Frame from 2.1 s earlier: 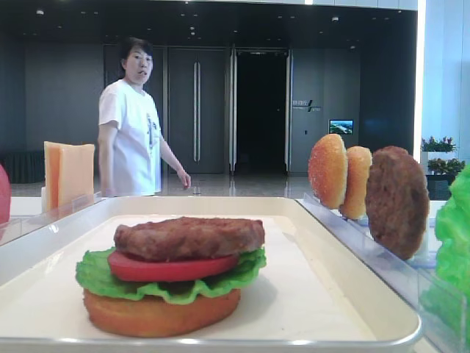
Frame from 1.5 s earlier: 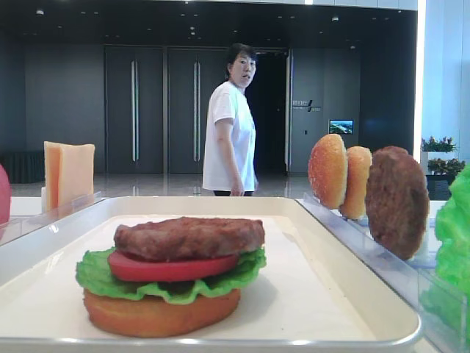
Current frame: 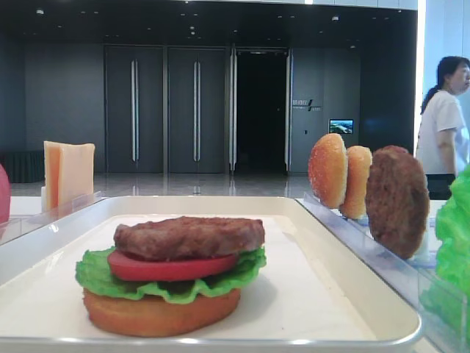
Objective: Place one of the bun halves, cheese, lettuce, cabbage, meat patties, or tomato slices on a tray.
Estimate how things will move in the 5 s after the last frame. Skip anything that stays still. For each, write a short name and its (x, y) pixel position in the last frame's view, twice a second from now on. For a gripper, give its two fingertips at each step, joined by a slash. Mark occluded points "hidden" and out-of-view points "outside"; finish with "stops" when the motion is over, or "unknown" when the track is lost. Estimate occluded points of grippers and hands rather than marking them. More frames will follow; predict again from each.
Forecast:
robot's left gripper: outside outside outside outside/(4, 103) outside/(34, 113) (50, 131)/(89, 131) (59, 136)/(99, 137) (74, 136)/(114, 136) (75, 144)/(115, 146) (73, 159)/(113, 161) (66, 169)/(98, 172)

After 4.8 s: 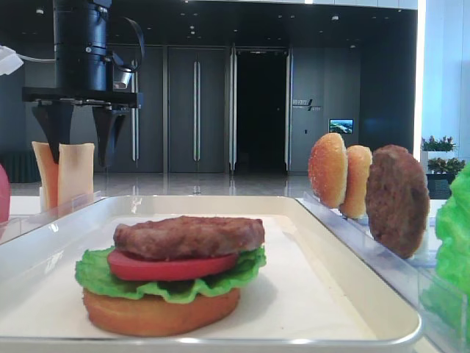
yellow cheese slice: (76, 180) (76, 179) (77, 173) (77, 148) (78, 123) (88, 111) (112, 117) (136, 122) (163, 131) (188, 149) (199, 163)
robot's left gripper: (64, 166)/(102, 170) (76, 171)/(82, 172) (78, 169)/(80, 169) (87, 133)/(90, 133) (71, 104)/(74, 104) (82, 97)/(86, 96) (128, 87)/(132, 86) (139, 93)/(143, 91) (163, 131)/(168, 128) (192, 132)/(197, 129) (204, 147)/(208, 143)

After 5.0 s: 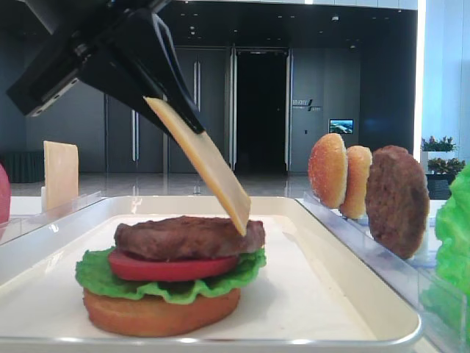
yellow cheese slice: (200, 164) (200, 169) (193, 176) (186, 181) (181, 188) (174, 203) (169, 221) stops
robot's left gripper: (204, 147)/(208, 144) (204, 153)/(208, 149) (193, 161)/(198, 158) (178, 172)/(192, 162) (161, 183)/(190, 163) (140, 195)/(197, 160) (90, 199)/(177, 154) (15, 171)/(109, 140) outside/(41, 78) outside/(57, 52) outside/(4, 65)

